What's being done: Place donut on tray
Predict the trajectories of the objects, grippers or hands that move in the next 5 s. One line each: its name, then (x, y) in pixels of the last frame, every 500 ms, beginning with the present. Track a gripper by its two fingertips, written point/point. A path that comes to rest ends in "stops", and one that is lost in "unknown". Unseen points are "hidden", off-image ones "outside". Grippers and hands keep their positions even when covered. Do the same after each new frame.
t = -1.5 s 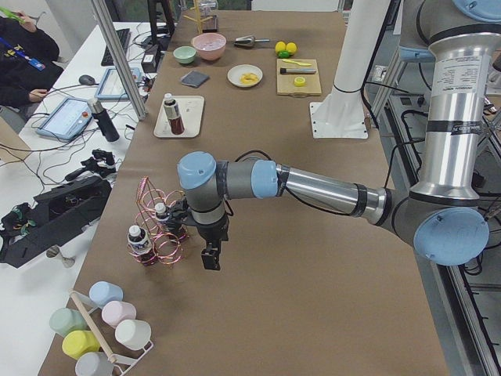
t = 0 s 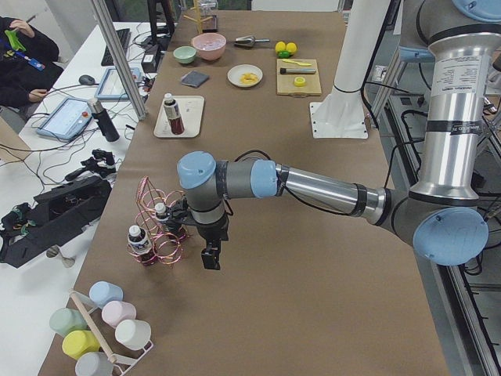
right gripper: outside outside outside outside outside (240, 23)/(240, 21) (242, 34)/(243, 31) (244, 45)/(245, 42) (245, 57)/(246, 54) (246, 66)/(247, 63) (247, 68)/(247, 66)

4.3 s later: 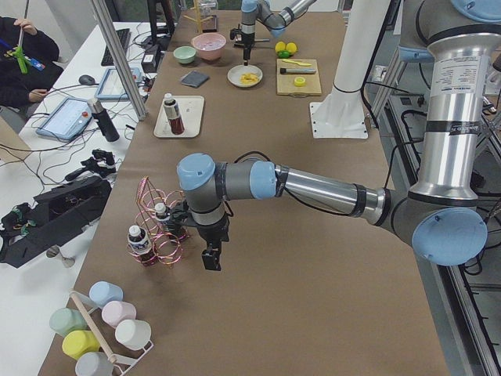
white round plate: (245, 76) (245, 76) (245, 76) (244, 76) (238, 77) (223, 79) (209, 82) (199, 88) (188, 95) (178, 101) (178, 106)
yellow donut: (249, 78) (249, 78) (249, 78) (249, 79) (242, 80) (227, 82) (213, 85) (202, 91) (191, 98) (181, 104) (182, 109)
left gripper: (208, 269)/(218, 270) (207, 268)/(218, 270) (207, 268)/(218, 269) (207, 268)/(218, 269) (207, 268)/(217, 269) (206, 268)/(217, 269) (206, 268)/(216, 269) (204, 267)/(214, 268) (203, 266)/(213, 267) (201, 265)/(211, 266) (200, 262)/(210, 264)
right gripper: (246, 66)/(247, 63) (247, 68)/(247, 65) (247, 68)/(247, 66) (247, 67)/(247, 65) (241, 68)/(242, 66) (228, 70)/(229, 68) (216, 72)/(217, 71) (205, 78)/(207, 77) (195, 84)/(197, 83) (185, 89)/(188, 89) (185, 93)/(187, 92)

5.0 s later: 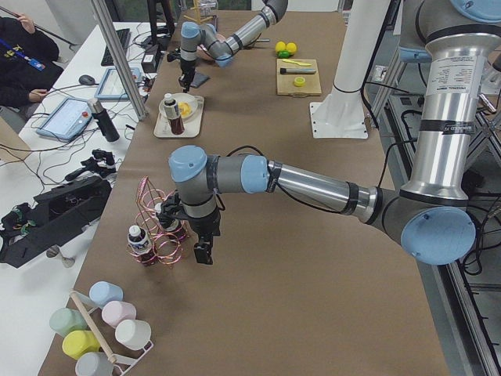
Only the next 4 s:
left gripper: (200, 262)/(210, 264) (198, 262)/(208, 263) (200, 265)/(210, 266) (202, 268)/(212, 269) (207, 272)/(217, 273) (213, 277)/(223, 278) (219, 282)/(228, 282) (223, 291)/(232, 291) (227, 300)/(236, 300)
right gripper: (185, 93)/(187, 92) (180, 92)/(189, 87) (192, 77)/(200, 73) (205, 61)/(212, 58) (220, 49)/(225, 46) (235, 37)/(239, 34) (250, 26)/(252, 23) outside outside

